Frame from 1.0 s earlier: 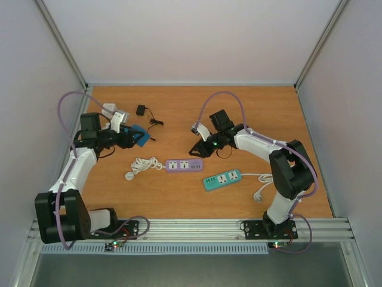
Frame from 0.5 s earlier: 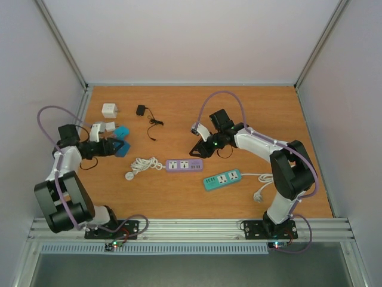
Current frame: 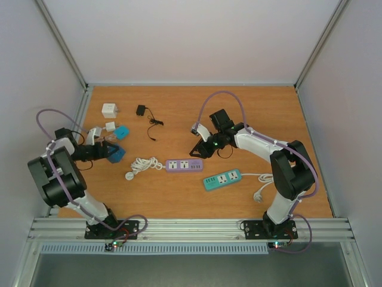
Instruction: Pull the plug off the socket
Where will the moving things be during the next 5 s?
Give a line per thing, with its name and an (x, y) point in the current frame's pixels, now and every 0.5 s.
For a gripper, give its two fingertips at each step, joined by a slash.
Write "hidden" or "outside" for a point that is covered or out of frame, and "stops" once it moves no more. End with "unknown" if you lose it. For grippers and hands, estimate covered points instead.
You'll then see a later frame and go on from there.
dark blue cube socket: (115, 154) (111, 154) (106, 155) stops
purple power strip with white cord: (184, 166) (184, 166) (184, 166) (184, 166) (184, 166) (183, 166) (189, 163) (196, 159) (203, 158) (209, 159) (219, 158)
robot's left gripper: (110, 150)/(118, 148) (108, 152)/(115, 149) (99, 155)/(110, 151) (90, 149)/(105, 147) (82, 135)/(100, 138) (83, 136)/(103, 141) (83, 136)/(102, 140) (82, 135)/(102, 138) (83, 134)/(102, 138) (95, 130)/(113, 137) (97, 129)/(115, 136)
robot's right gripper: (189, 156)/(191, 150) (189, 155)/(191, 148) (184, 153)/(186, 144) (168, 161)/(169, 149) (149, 170)/(150, 155) (139, 171)/(140, 156) (147, 156)/(151, 144) (173, 133)/(181, 124) (194, 127)/(204, 121) (218, 130)/(229, 125) (241, 136)/(253, 132)

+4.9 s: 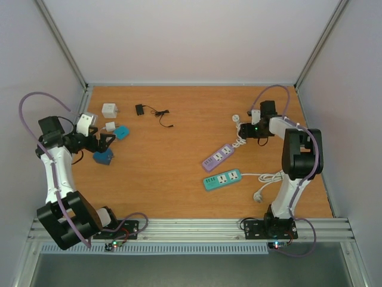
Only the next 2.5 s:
purple power strip with white cord: (218, 157) (227, 161) stops
robot's left gripper: (97, 129)/(115, 136) (97, 128)/(115, 136) (98, 129)/(115, 136) (85, 109)/(103, 114) (122, 98)/(139, 105) (126, 119)/(145, 125)
robot's right gripper: (239, 135)/(251, 132) (255, 147)/(267, 143) (258, 147)/(271, 141) (258, 109)/(273, 100) (232, 101)/(245, 91) (222, 128)/(235, 120)

